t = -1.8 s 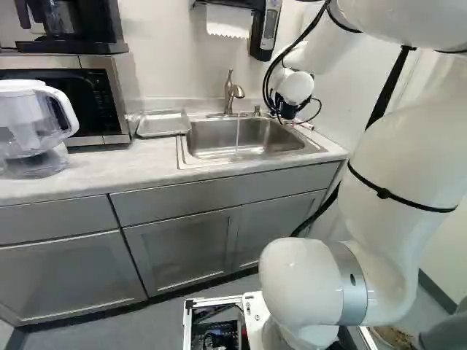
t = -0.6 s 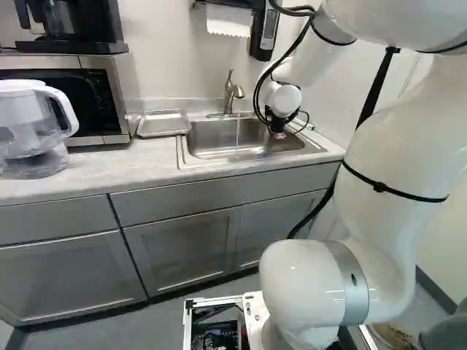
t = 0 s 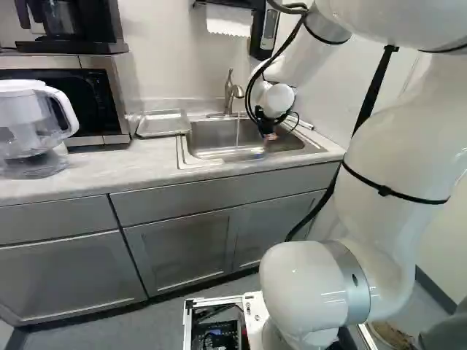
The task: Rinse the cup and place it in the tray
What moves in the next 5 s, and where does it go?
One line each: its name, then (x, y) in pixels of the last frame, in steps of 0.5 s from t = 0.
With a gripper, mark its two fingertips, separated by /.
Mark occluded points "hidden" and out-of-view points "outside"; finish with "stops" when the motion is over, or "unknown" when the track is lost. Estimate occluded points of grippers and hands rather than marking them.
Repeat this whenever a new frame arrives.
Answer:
dark plastic cup: (266, 123) (259, 125) (252, 128) (247, 131) (244, 133) (242, 133) (240, 133) stops
robot gripper: (257, 120)/(275, 119) (250, 121)/(268, 120) (243, 123)/(261, 122) (237, 126)/(256, 124) (234, 128)/(253, 126) (232, 128)/(251, 126) (230, 128)/(250, 126) stops

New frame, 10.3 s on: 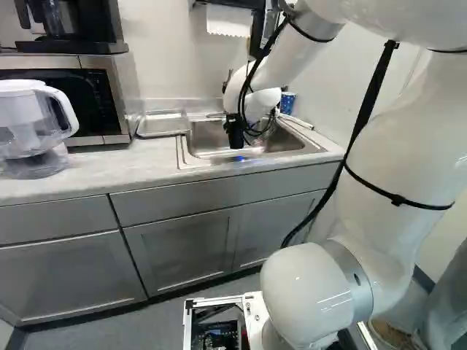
dark plastic cup: (235, 132) (226, 127) (218, 122) (211, 116) (210, 107) (210, 101) (210, 100) (209, 100) stops
robot gripper: (225, 128)/(245, 125) (216, 122)/(236, 120) (207, 117)/(227, 115) (200, 111)/(220, 109) (199, 103)/(220, 100) (198, 95)/(220, 93) (198, 92)/(220, 93) (199, 90)/(220, 94) (200, 89)/(219, 96) (201, 86)/(218, 99) (203, 84)/(216, 101)

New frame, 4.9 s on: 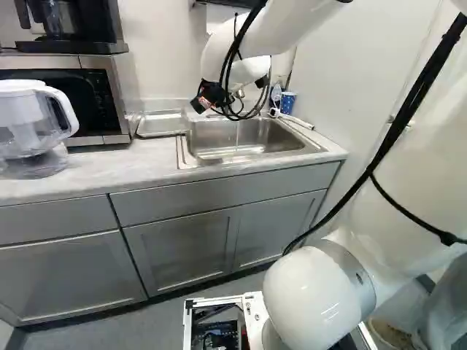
robot gripper: (203, 85)/(216, 101) (205, 84)/(214, 102) (208, 84)/(211, 104) (210, 84)/(208, 105) (212, 85)/(206, 105) (212, 85)/(206, 105) (211, 84)/(207, 105) (209, 84)/(210, 104) (206, 84)/(213, 103) (203, 85)/(216, 101) (201, 86)/(217, 99)

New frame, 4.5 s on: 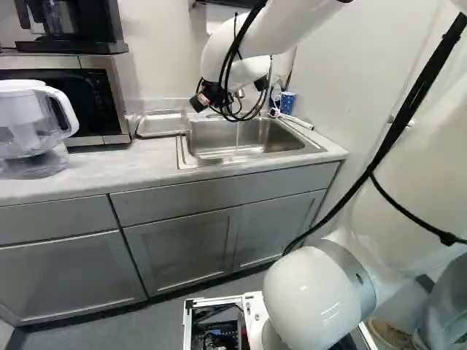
dark plastic cup: (207, 98) (207, 98) (208, 99) (209, 100) (209, 99) (203, 98) (191, 95) (180, 93) (176, 99) (175, 106) (176, 111)
robot gripper: (203, 85)/(216, 101) (201, 86)/(217, 99) (200, 88)/(219, 96) (198, 90)/(220, 94) (198, 91)/(220, 92) (192, 91)/(213, 90) (180, 90)/(202, 88) (169, 88)/(191, 86) (164, 95)/(187, 92) (163, 102)/(186, 100) (162, 107)/(187, 105)

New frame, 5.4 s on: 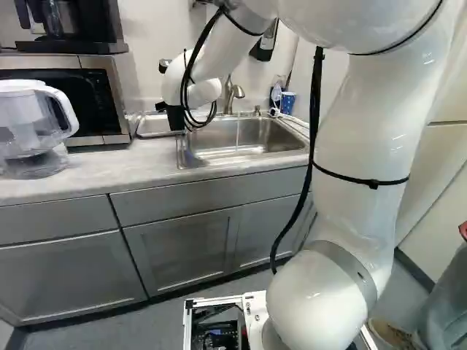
robot gripper: (157, 107)/(192, 104) (155, 106)/(193, 102) (154, 97)/(192, 93) (154, 88)/(193, 84) (162, 81)/(201, 77) (174, 78)/(213, 74) (186, 70)/(225, 65) (196, 63)/(234, 59) (200, 63)/(237, 59) stops

